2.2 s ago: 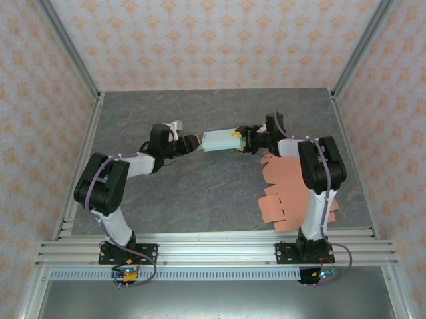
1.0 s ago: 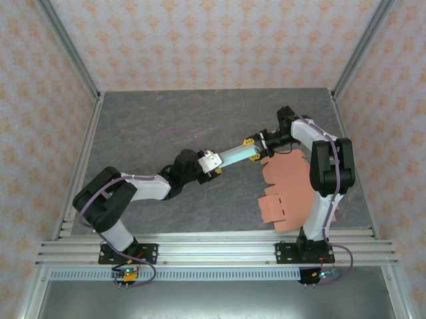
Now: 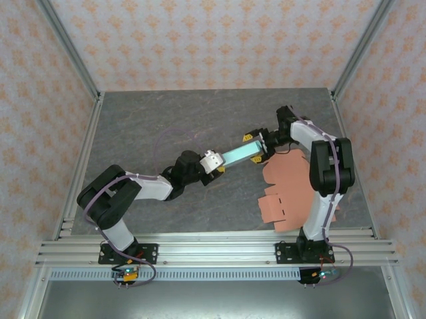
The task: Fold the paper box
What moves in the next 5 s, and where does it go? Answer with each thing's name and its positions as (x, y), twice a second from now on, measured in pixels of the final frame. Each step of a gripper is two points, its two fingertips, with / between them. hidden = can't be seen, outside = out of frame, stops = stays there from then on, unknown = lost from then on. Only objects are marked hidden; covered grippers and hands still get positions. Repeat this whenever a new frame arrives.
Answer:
light teal paper box: (241, 154) (255, 157) (263, 159) (263, 160) (263, 161) (261, 160) (257, 157) (252, 154) (243, 148) (234, 143) (231, 145)
flat orange cardboard box blank: (294, 193) (294, 193) (294, 193) (294, 193) (294, 193) (293, 192) (289, 189) stops
robot's left gripper: (218, 160)/(223, 167) (216, 164)/(220, 170) (213, 157)/(219, 164) (228, 140)/(235, 147) (245, 148)/(252, 154) (249, 151)/(256, 157) (248, 149)/(255, 154) (239, 145)/(246, 149) (218, 142)/(227, 144) (188, 118)/(199, 119) (194, 136)/(203, 135)
robot's right gripper: (244, 142)/(251, 158) (256, 121)/(268, 134) (270, 120)/(291, 125) (285, 150)/(301, 167) (272, 153)/(284, 169) (267, 150)/(277, 165) (263, 151)/(270, 162) (258, 148)/(263, 155) (251, 139)/(257, 145) (236, 136)/(246, 137) (231, 136)/(249, 146)

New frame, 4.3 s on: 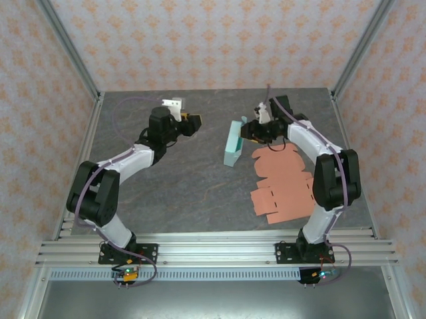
light teal paper box: (235, 143) (232, 144) (230, 146) (228, 150) (227, 156) (219, 153) (216, 156) (217, 155) (218, 154) stops
robot's left gripper: (190, 116)/(200, 117) (194, 132)/(203, 131) (186, 140)/(196, 138) (170, 140)/(181, 137) (172, 136)/(183, 132) (175, 143)/(184, 139) (177, 144)/(186, 140) (189, 147)/(199, 151) (195, 144)/(200, 147) (199, 139)/(200, 139) (201, 139)/(201, 139)
robot's right gripper: (240, 136)/(247, 138) (232, 137)/(251, 143) (223, 128)/(242, 138) (224, 138)/(233, 139) (224, 153)/(229, 147) (216, 155)/(216, 147) (215, 159)/(215, 149) (215, 158)/(217, 149) stops

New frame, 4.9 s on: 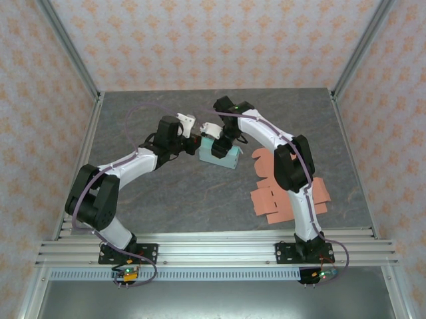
robot's left gripper: (201, 139)/(201, 139) (199, 137)/(204, 139) (197, 136)/(204, 139) (190, 136)/(198, 141) (196, 137)/(203, 144) (201, 145)/(203, 148) (201, 144)/(201, 144) (201, 140)/(201, 140) (203, 142)/(203, 142) (201, 145)/(201, 145) (200, 140)/(200, 140)

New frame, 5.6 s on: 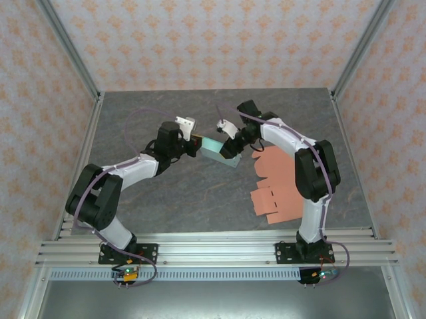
robot's right gripper: (221, 154)/(225, 147) (222, 149)/(230, 140) (235, 138)/(247, 132) (235, 139)/(243, 135) (238, 139)/(242, 138) (241, 135)/(242, 135) (242, 137)/(244, 137) (241, 136)/(243, 136) (242, 138)/(244, 138) (242, 138)/(242, 138) (241, 135)/(241, 135)

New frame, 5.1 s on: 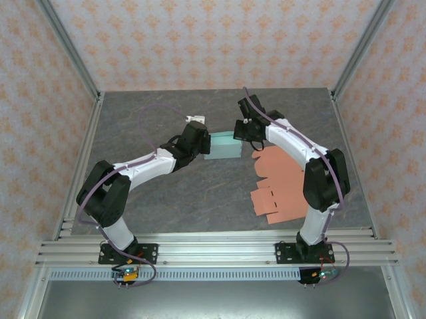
robot's left gripper: (204, 138)/(204, 138) (204, 139)/(204, 139) (207, 140)/(207, 140) (207, 138)/(207, 138) (204, 143)/(212, 144) (195, 133)/(210, 134) (197, 140)/(209, 140) (190, 156)/(202, 155) (189, 137)/(202, 135) (196, 136)/(207, 135) (194, 136)/(206, 135)
robot's right gripper: (241, 135)/(241, 135) (241, 139)/(242, 139) (239, 140)/(250, 147) (235, 126)/(239, 145) (230, 134)/(231, 144) (228, 132)/(228, 141) (227, 132)/(228, 142) (234, 122)/(237, 135) (234, 129)/(236, 137) (233, 128)/(236, 137) (241, 113)/(244, 125)

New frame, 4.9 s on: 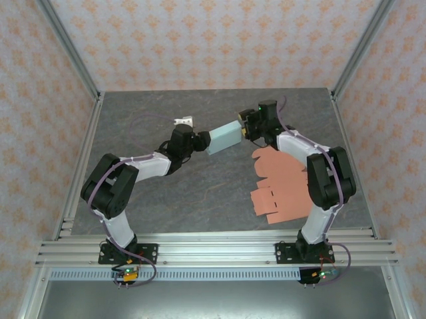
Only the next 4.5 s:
light teal paper box: (224, 137) (223, 138) (223, 137) (223, 137) (223, 137) (220, 139) (218, 141) (219, 143) (230, 139) (264, 122)
robot's left gripper: (194, 136)/(206, 135) (194, 135)/(206, 134) (194, 135)/(206, 134) (194, 136)/(207, 135) (197, 139)/(209, 137) (185, 135)/(198, 131) (168, 118)/(182, 112) (152, 130)/(166, 123) (148, 129)/(163, 123) (135, 140)/(151, 133)
robot's right gripper: (240, 117)/(242, 128) (243, 132)/(247, 142) (235, 118)/(240, 129) (234, 117)/(241, 129) (234, 126)/(240, 138) (223, 131)/(234, 146) (212, 127)/(223, 143) (217, 132)/(223, 143) (236, 133)/(238, 142) (272, 115)/(271, 124)

